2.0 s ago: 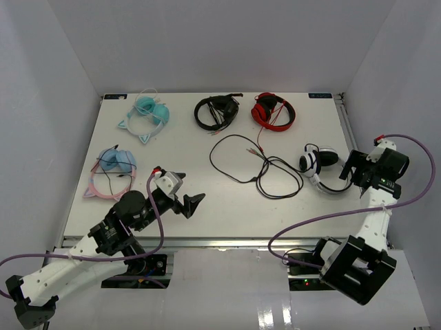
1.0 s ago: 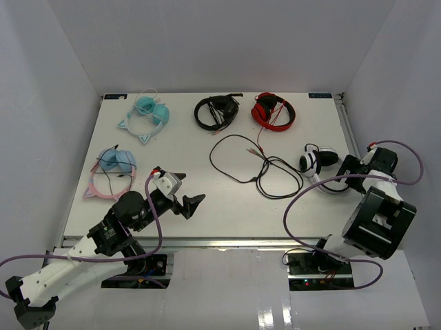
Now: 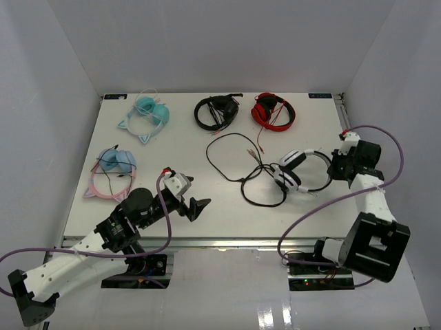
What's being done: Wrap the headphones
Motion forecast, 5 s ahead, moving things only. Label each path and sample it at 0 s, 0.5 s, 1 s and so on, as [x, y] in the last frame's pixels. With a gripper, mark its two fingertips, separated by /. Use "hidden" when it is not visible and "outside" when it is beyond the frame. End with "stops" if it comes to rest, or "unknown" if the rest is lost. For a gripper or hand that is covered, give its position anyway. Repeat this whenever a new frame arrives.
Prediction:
white and black headphones: [300, 171] [276, 142] [259, 120] [263, 118] [269, 116] [266, 149] [257, 188] [257, 183] [257, 171] [252, 157] [253, 164]
robot's left gripper: [194, 178]/[211, 198] [208, 191]/[217, 217] [226, 184]/[235, 209] [237, 165]/[249, 185] [251, 175]/[251, 176] [225, 166]/[225, 166] [223, 129]/[223, 129] [229, 152]/[229, 152] [222, 157]/[222, 157] [235, 183]/[235, 183] [239, 158]/[241, 159]
robot's right gripper: [328, 170]/[328, 170] [287, 135]/[287, 135] [286, 102]/[286, 102] [291, 99]/[291, 99] [301, 96]/[301, 96] [287, 128]/[287, 127] [276, 158]/[276, 158] [272, 153]/[272, 153] [269, 141]/[269, 141] [271, 116]/[271, 116] [264, 147]/[264, 147]

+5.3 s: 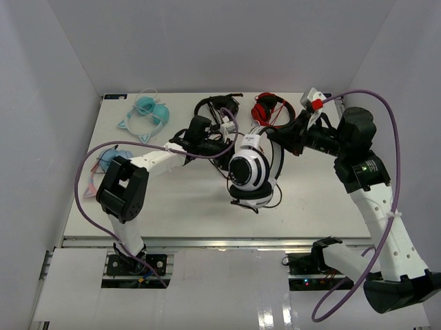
white and black headphones: [254, 170] [256, 142] [262, 124] [269, 110] [268, 110] [259, 119] [257, 119] [269, 115] [280, 121] [284, 127] [274, 144]
robot's left gripper: [241, 169]/[244, 172] [242, 192]/[245, 197] [250, 198]/[253, 205] [250, 206]/[251, 207] [261, 207]/[261, 207] [262, 202]/[262, 202] [261, 201]/[261, 201] [255, 208]/[255, 208] [238, 207]/[238, 207] [220, 208]/[220, 208] [223, 195]/[223, 195]
robot's right gripper: [267, 133]/[267, 133] [273, 110]/[273, 110] [283, 99]/[283, 99] [291, 90]/[291, 90] [286, 102]/[286, 102] [274, 108]/[274, 108] [282, 106]/[282, 106] [304, 101]/[304, 101] [320, 112]/[321, 112] [317, 128]/[317, 128] [289, 130]/[289, 130]

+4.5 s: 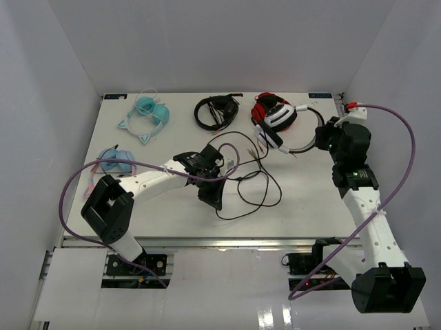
white and black headphones: [285, 128] [273, 145] [258, 186] [257, 205] [256, 186] [255, 167] [259, 161] [261, 159] [256, 145] [252, 124] [254, 120]
robot's left gripper: [220, 208]/[220, 208] [223, 195]/[223, 195] [235, 182]/[235, 182] [227, 170]/[227, 170] [226, 165]/[226, 165] [238, 173]/[238, 173] [231, 168]/[231, 168] [224, 161]/[224, 161] [236, 167]/[236, 167] [259, 172]/[270, 173] [239, 185]/[252, 199]
robot's right gripper: [317, 128]/[317, 128] [289, 130]/[289, 130] [258, 157]/[258, 157] [263, 173]/[263, 173] [276, 151]/[276, 151] [275, 131]/[275, 131] [282, 128]/[282, 128] [280, 133]/[280, 133] [277, 126]/[277, 126] [281, 114]/[281, 114] [282, 113]/[283, 113]

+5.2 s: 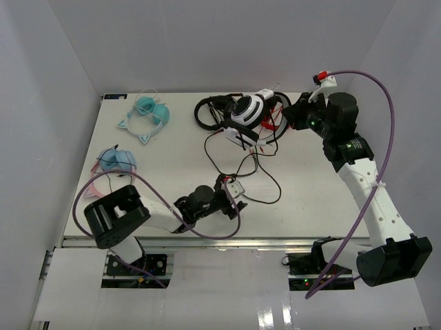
white and black headphones: [254, 119] [255, 120] [258, 123] [266, 148] [272, 175] [282, 182] [265, 163] [266, 143] [267, 121] [269, 109] [279, 143]
robot's left gripper: [236, 184]/[248, 203] [250, 153]/[261, 169] [258, 164]/[258, 164] [237, 172]/[237, 172] [224, 149]/[224, 149] [233, 148]/[233, 148] [250, 154]/[250, 154] [264, 165]/[264, 165] [267, 191]/[271, 200] [255, 189]/[257, 192] [239, 169]/[239, 169]
robot's right gripper: [283, 110]/[283, 110] [282, 111]/[282, 111] [282, 111]/[282, 111] [287, 121]/[287, 121] [290, 137]/[290, 137] [299, 152]/[299, 151] [288, 133]/[288, 133] [273, 122]/[273, 122] [281, 109]/[282, 109] [294, 105]/[294, 105] [298, 117]/[298, 117]

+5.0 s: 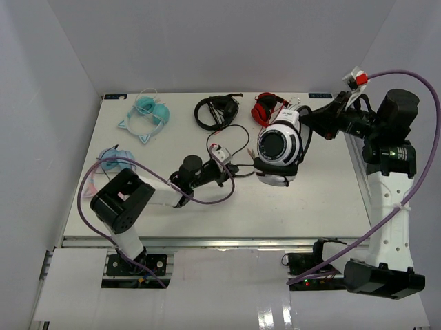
white and black headphones: [280, 146] [286, 164] [267, 154] [262, 131] [262, 116] [271, 113] [280, 132] [286, 135] [293, 142] [293, 150] [291, 163]
robot's left gripper: [238, 168]/[238, 168] [235, 142]/[235, 142] [253, 160]/[253, 160] [272, 159]/[274, 161] [266, 183]/[274, 194] [262, 186]/[262, 186] [240, 169]/[252, 184] [255, 154]/[264, 175] [272, 161]/[273, 167] [252, 170]/[252, 170] [221, 143]/[221, 143]
robot's right gripper: [300, 116]/[300, 116] [305, 130]/[306, 130] [296, 114]/[296, 114] [278, 116]/[278, 116] [287, 112]/[287, 112] [295, 106]/[296, 106] [300, 112]/[300, 112] [300, 108]/[300, 108] [298, 112]/[298, 112] [308, 108]/[308, 108] [318, 127]/[318, 127]

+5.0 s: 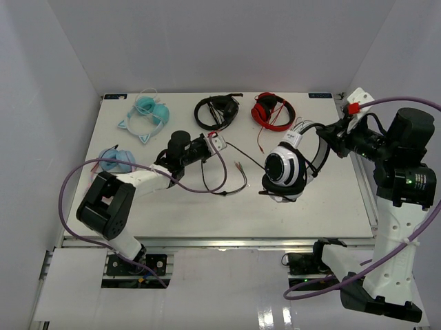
white and black headphones: [291, 164] [293, 184] [272, 149] [268, 121] [269, 112] [269, 120] [266, 134] [268, 134] [269, 136] stops
robot's left gripper: [220, 142]/[220, 142] [228, 116]/[228, 116] [257, 159]/[257, 159] [281, 156]/[281, 157] [267, 191]/[277, 211] [254, 183]/[264, 203] [257, 153]/[265, 170] [256, 164]/[263, 183] [242, 164]/[246, 182] [269, 174]/[270, 192] [266, 188]/[266, 188]
robot's right gripper: [317, 129]/[317, 129] [314, 154]/[314, 154] [299, 126]/[300, 126] [295, 112]/[295, 112] [301, 108]/[301, 108] [295, 111]/[296, 111] [290, 117]/[290, 117] [290, 117]/[290, 117] [289, 117]/[289, 117] stops

